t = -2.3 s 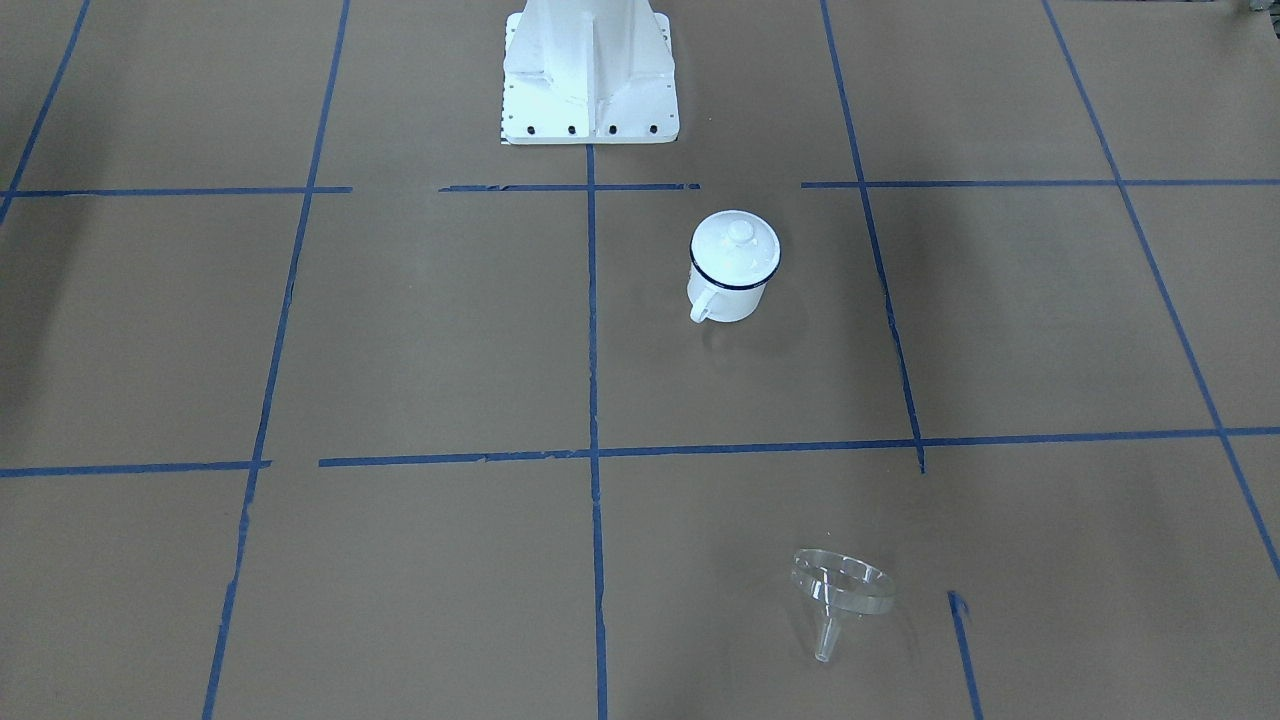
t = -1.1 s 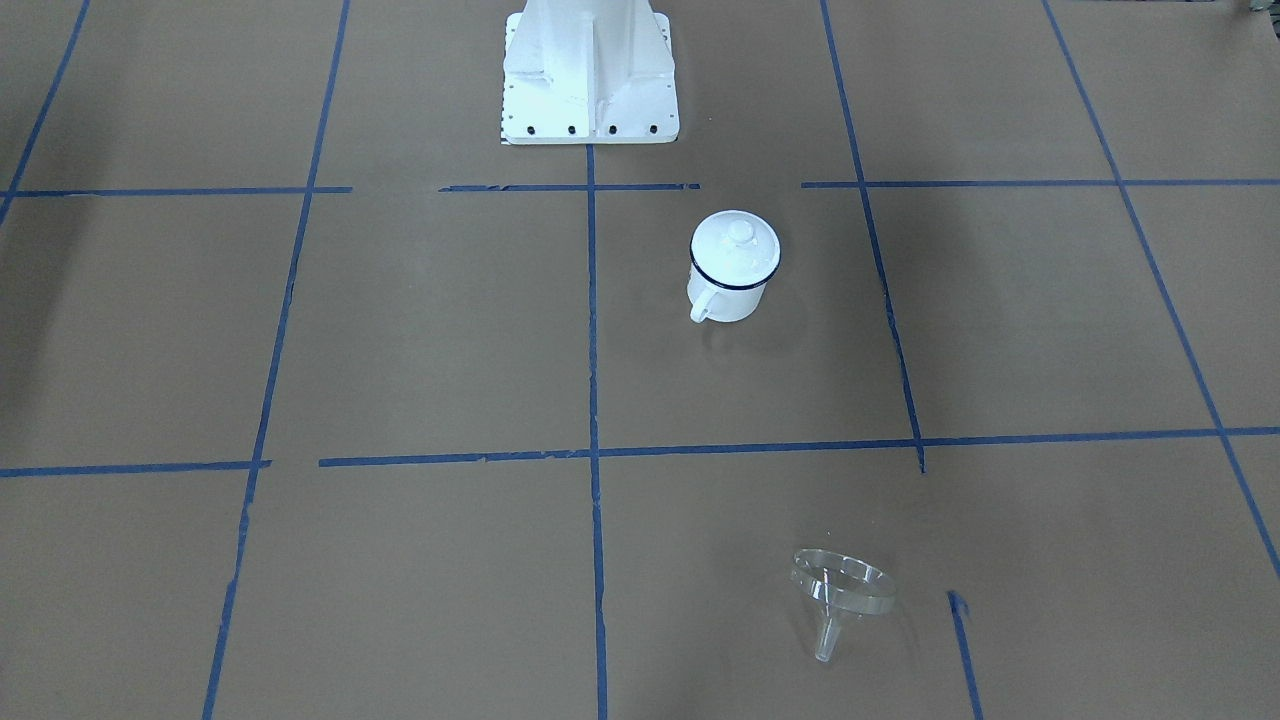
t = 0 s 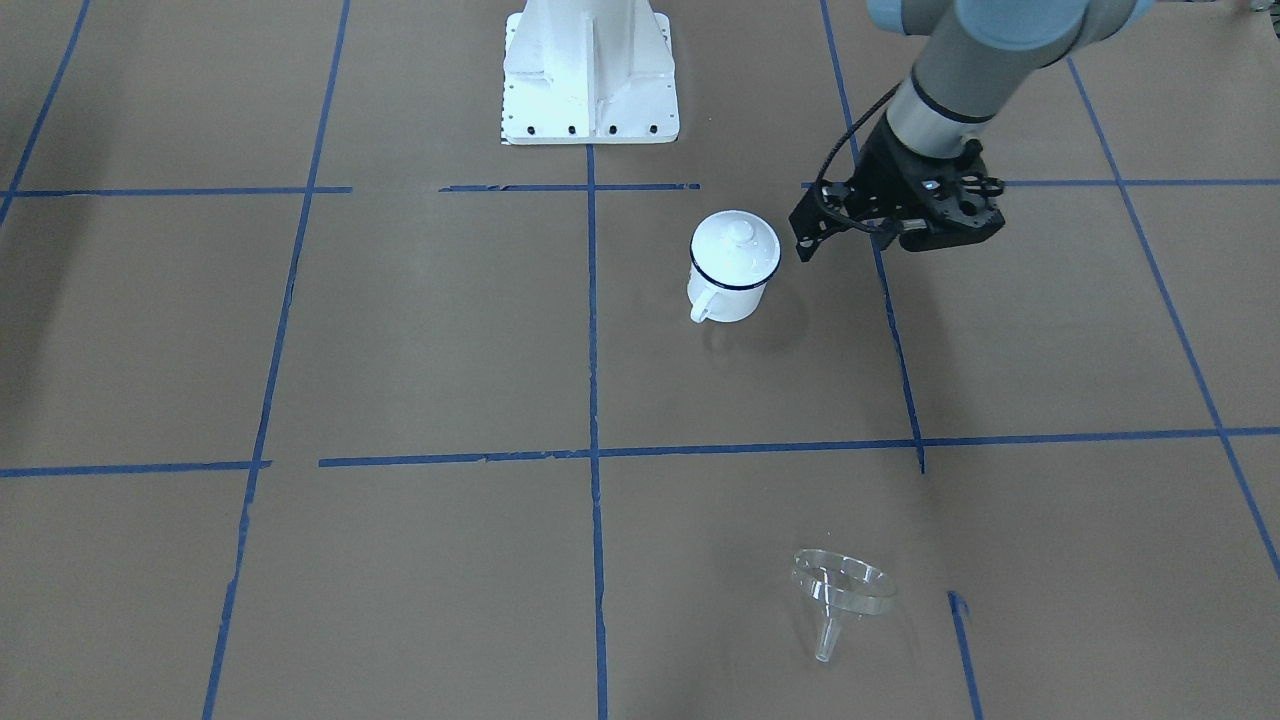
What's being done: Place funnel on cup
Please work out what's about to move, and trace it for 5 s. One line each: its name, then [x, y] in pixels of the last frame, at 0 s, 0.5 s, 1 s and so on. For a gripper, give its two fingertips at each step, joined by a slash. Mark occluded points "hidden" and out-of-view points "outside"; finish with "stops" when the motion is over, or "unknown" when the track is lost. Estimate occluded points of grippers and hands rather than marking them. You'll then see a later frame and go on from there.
white round lid with knob: [734, 244] [734, 244] [734, 244] [734, 244] [734, 244] [735, 243] [751, 250] [805, 276] [859, 303] [884, 318] [869, 319]
robot's left gripper: [871, 246]/[800, 256] [793, 223]/[727, 237] [774, 215]/[716, 231] [758, 219]/[713, 230] [759, 226]/[717, 237] [752, 231]/[724, 238] [758, 226]/[732, 232] [838, 231]/[811, 239] [908, 265]/[881, 272] [908, 317]/[882, 324] [898, 322]/[874, 330]

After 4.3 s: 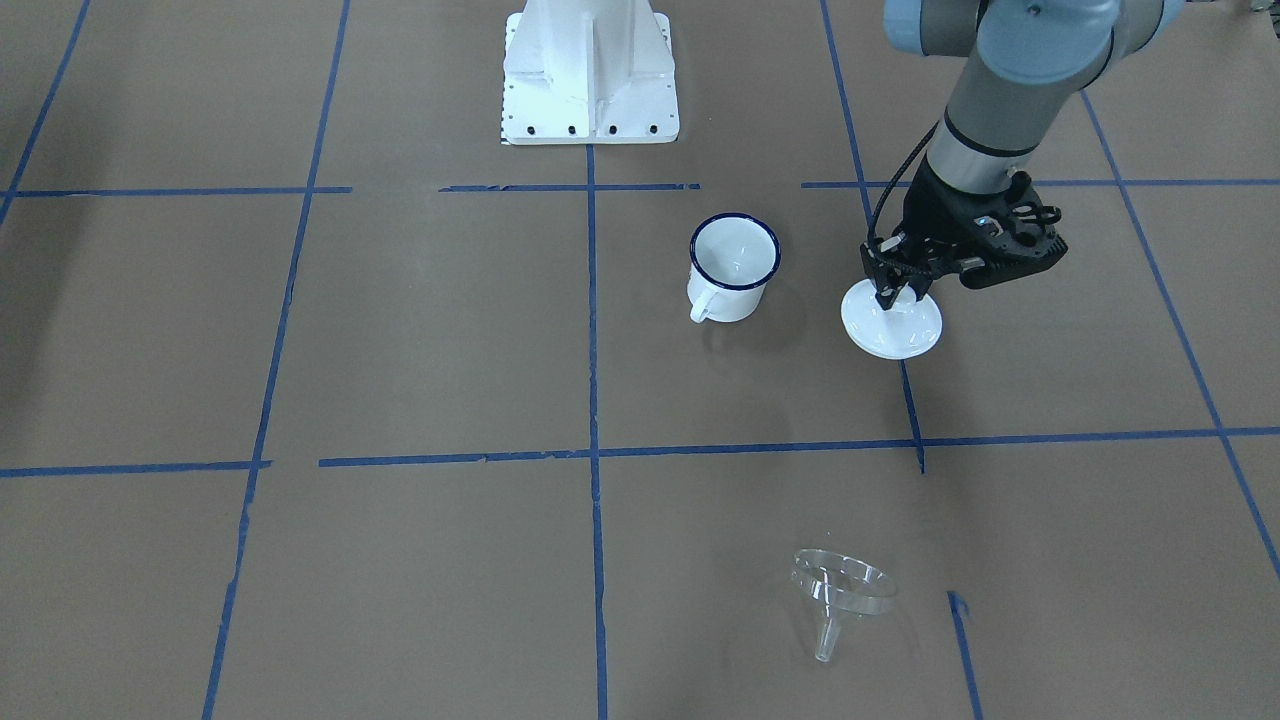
white round lid with knob: [890, 318] [875, 319] [860, 320] stops
robot's left gripper: [909, 298]/[883, 305] [904, 330]/[879, 338] [881, 310]/[858, 318] [863, 298]/[841, 306] [867, 297]/[843, 306] [881, 284]/[829, 303] [904, 297]/[849, 328] [906, 397]/[879, 436] [886, 498]/[892, 545] [855, 546]/[876, 596] [853, 571]/[874, 621]

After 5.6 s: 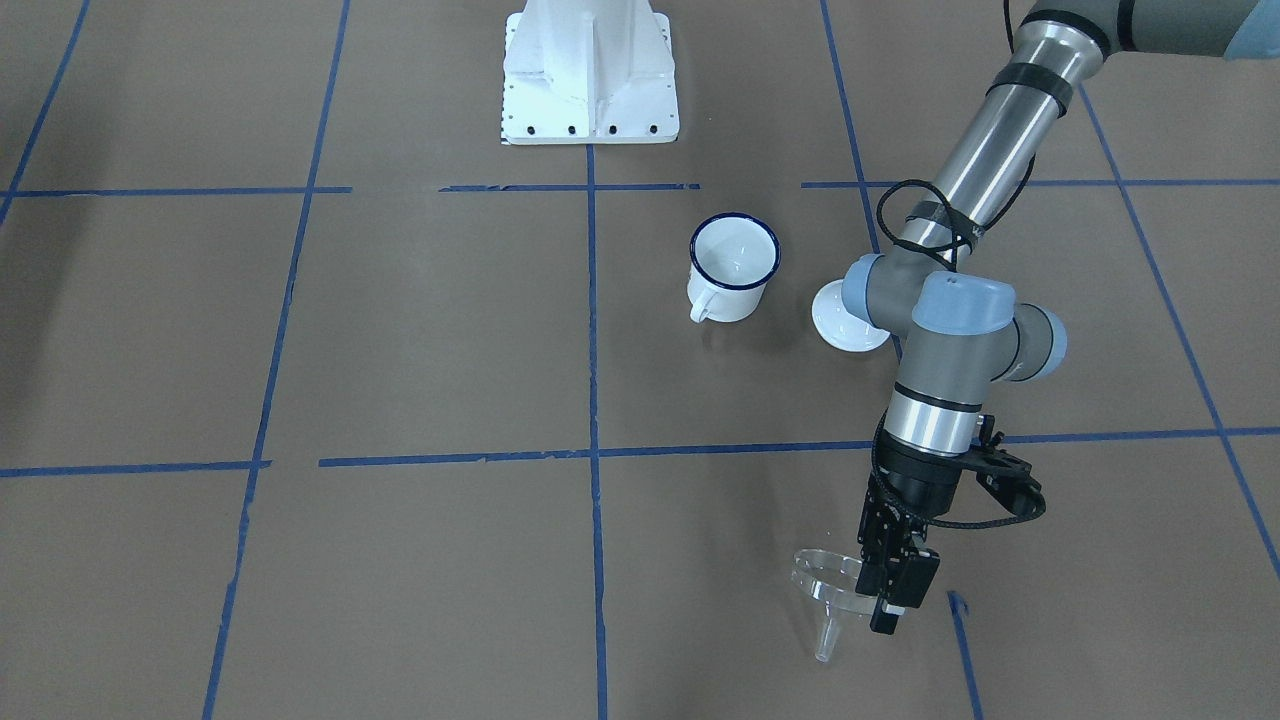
clear plastic funnel: [840, 596] [830, 596] [821, 596] [789, 501] [748, 368] [751, 288] [754, 208] [750, 218] [746, 228] [744, 236] [743, 238]
robot's left gripper: [864, 590]/[883, 632] [863, 618]/[866, 624] [848, 622]/[849, 624] [790, 535]/[790, 537] [742, 388]/[741, 390] [721, 262]/[720, 264] [726, 229]/[724, 231] [723, 236]/[722, 238] [718, 247]/[717, 249] [720, 258]/[718, 259] [718, 260]/[717, 262]

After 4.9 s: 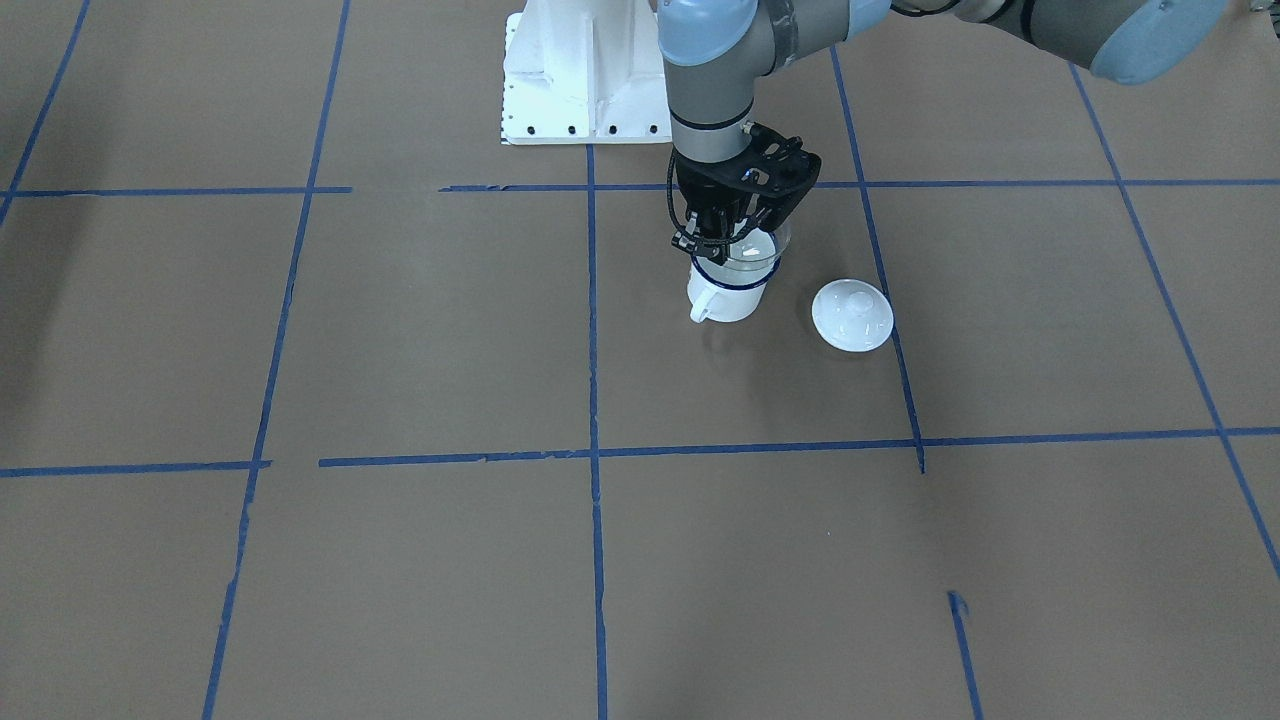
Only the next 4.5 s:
robot's left gripper: [719, 260]/[717, 262] [716, 263]/[715, 265] [714, 266]/[712, 268] [726, 246]/[690, 279] [803, 252]/[740, 289] [1028, 283]/[946, 305] outside/[1259, 289] outside outside outside

